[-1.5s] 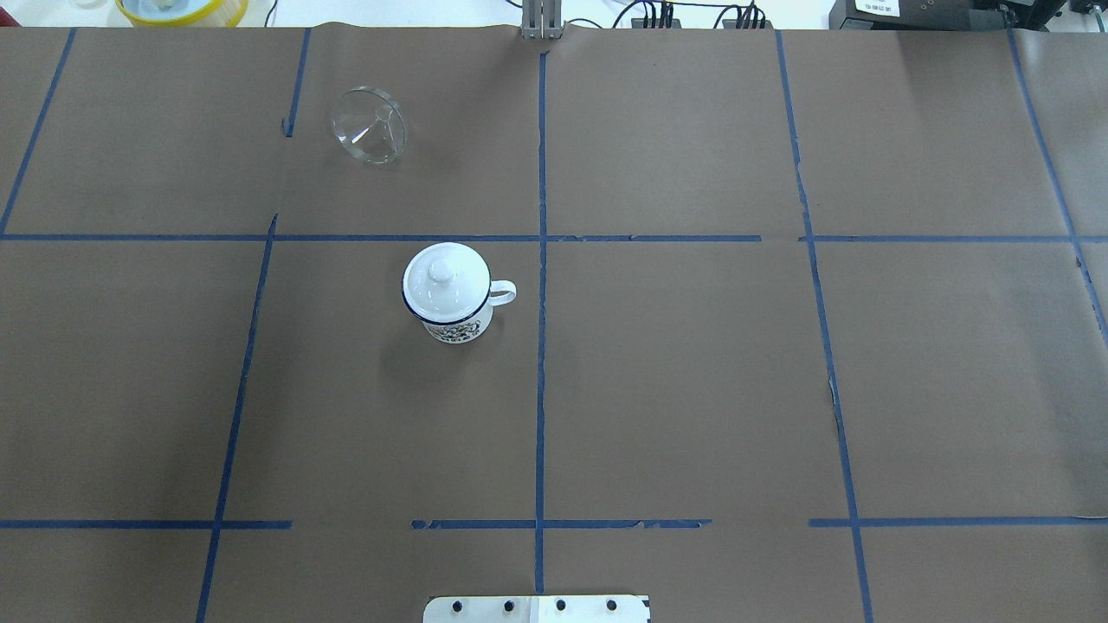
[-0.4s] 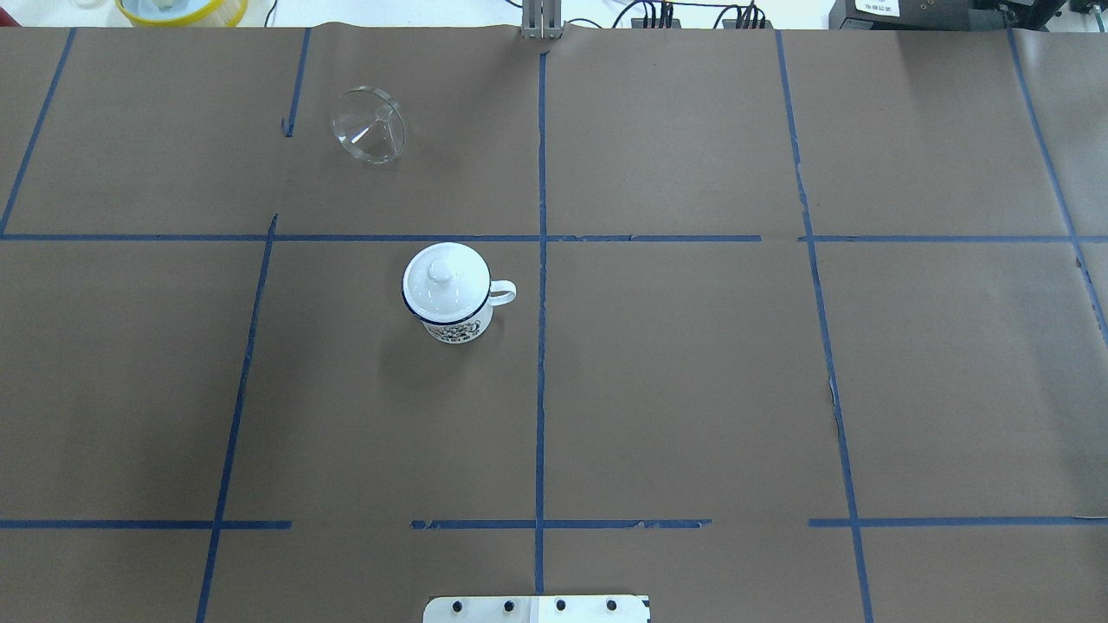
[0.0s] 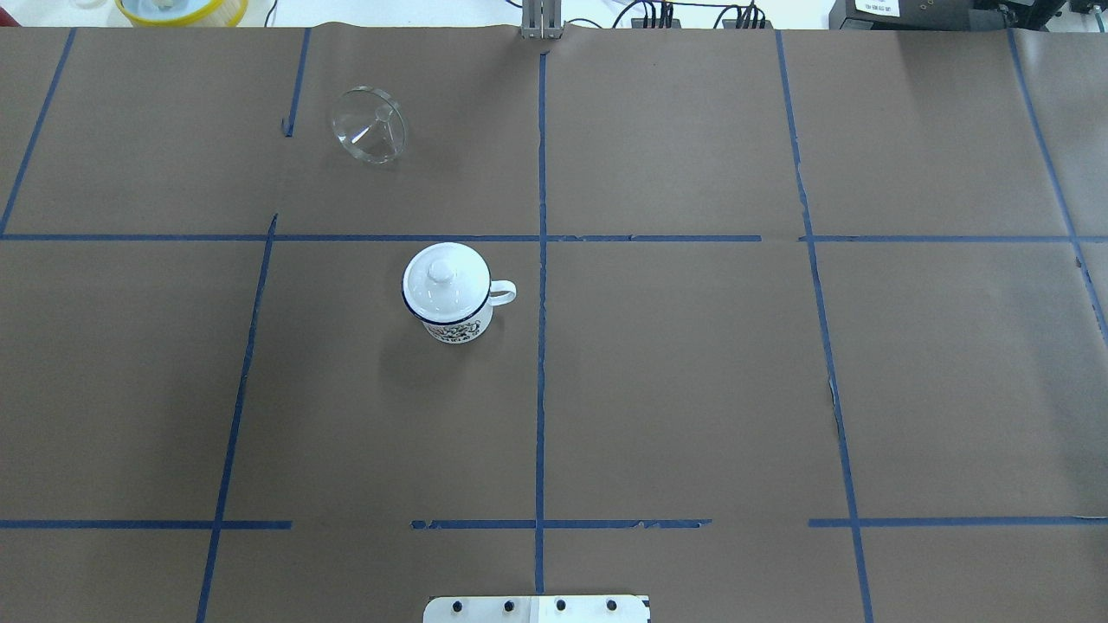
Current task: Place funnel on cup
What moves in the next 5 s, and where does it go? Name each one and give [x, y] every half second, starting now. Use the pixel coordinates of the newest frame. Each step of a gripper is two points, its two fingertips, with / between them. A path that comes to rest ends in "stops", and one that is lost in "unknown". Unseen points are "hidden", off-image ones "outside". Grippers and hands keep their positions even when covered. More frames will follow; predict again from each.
robot's left gripper: outside outside [165, 121]/[238, 113] [337, 203]/[412, 186] [397, 243]/[469, 226] [411, 267]/[481, 252] [410, 269]/[480, 254] [410, 273]/[480, 259] [408, 275]/[477, 261] [413, 277]/[472, 264] [419, 278]/[470, 268]

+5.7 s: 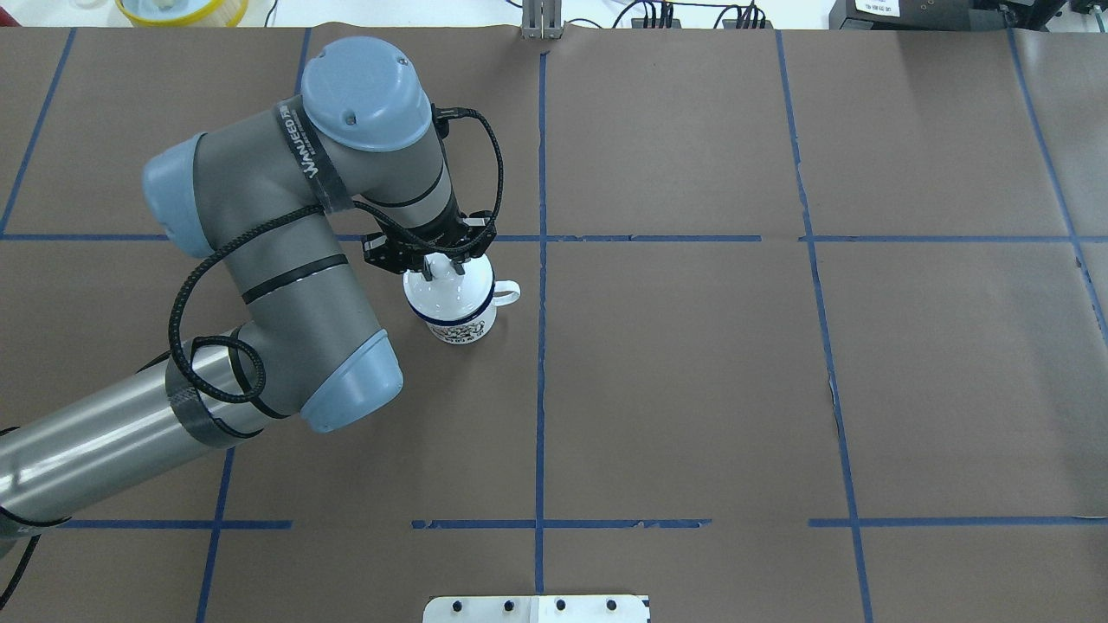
white cup lid: [447, 279] [389, 288] [351, 337] [362, 385] [371, 399] stops
robot's left gripper: [430, 272]/[457, 267] [355, 274]/[386, 270] [328, 328]/[357, 325] [344, 389]/[371, 387] [357, 401]/[383, 399] [357, 402]/[384, 400] [338, 391]/[407, 386] [314, 255]/[384, 229] [335, 172]/[375, 113] [349, 154]/[364, 93] [359, 132]/[362, 76]

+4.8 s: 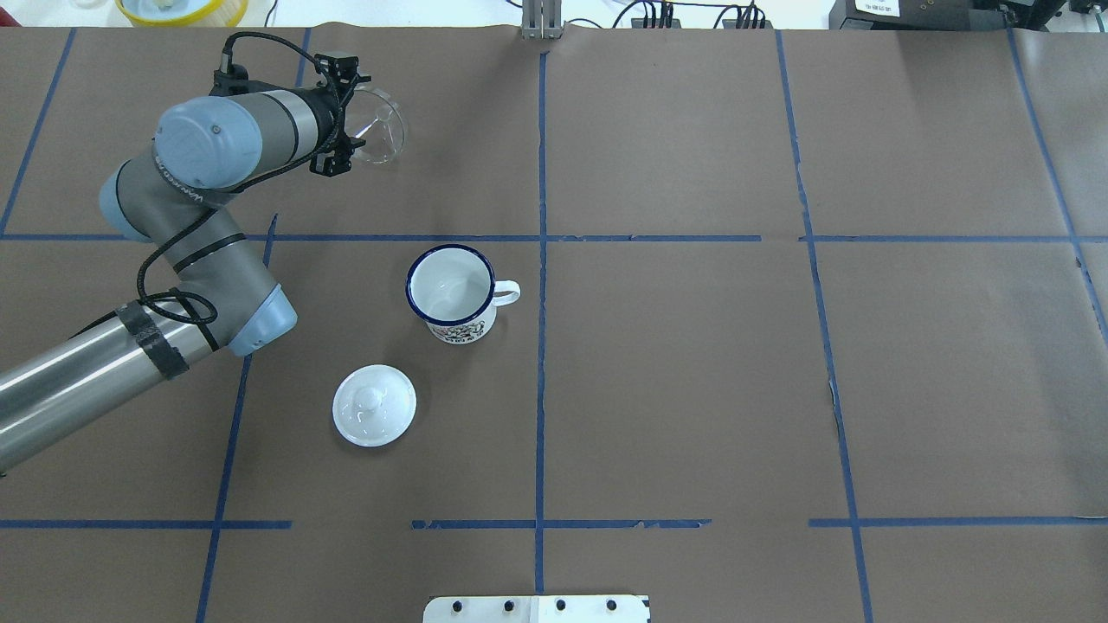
clear glass funnel: [369, 125] [369, 125] [369, 125] [374, 123] [387, 109] [390, 133] [408, 192] [433, 257] [439, 271] [443, 276] [446, 281]
robot's left gripper: [359, 140]/[364, 81] [358, 121]/[359, 69] [358, 109]/[357, 68] [366, 93]/[366, 83] [389, 57]/[389, 54] [416, 60]/[417, 57] [444, 155]/[446, 153] [465, 232]/[468, 230] [475, 251]/[478, 250] [480, 259]/[482, 258] [478, 262]/[483, 260]

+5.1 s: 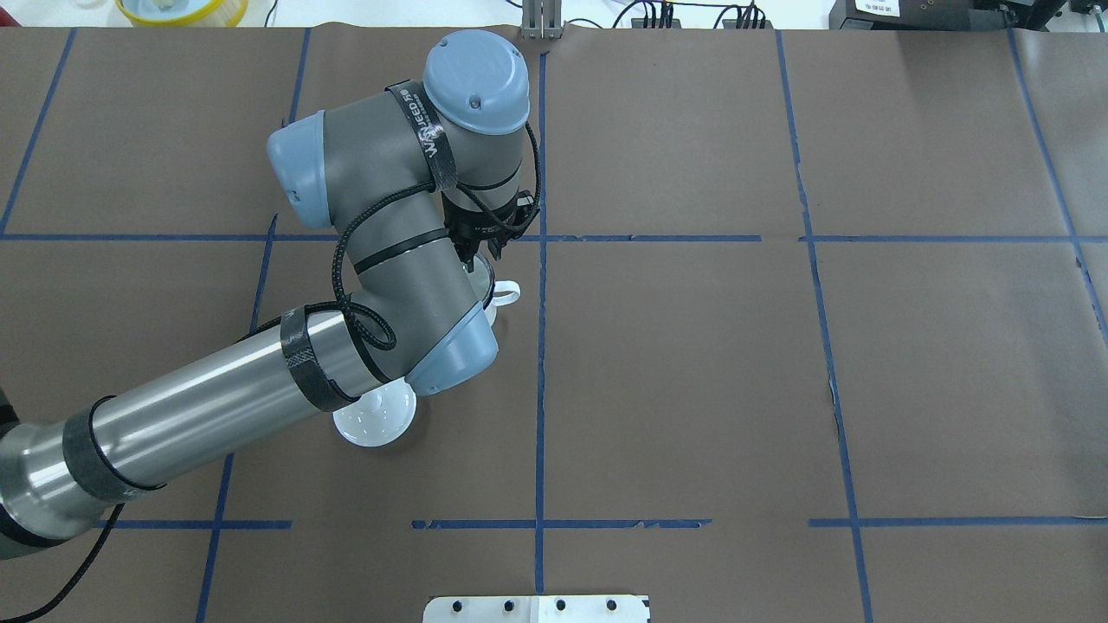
robot's left gripper: [476, 263]/[485, 259] [448, 264]/[513, 238] [313, 207]/[393, 196] outside/[63, 129] outside outside outside stops

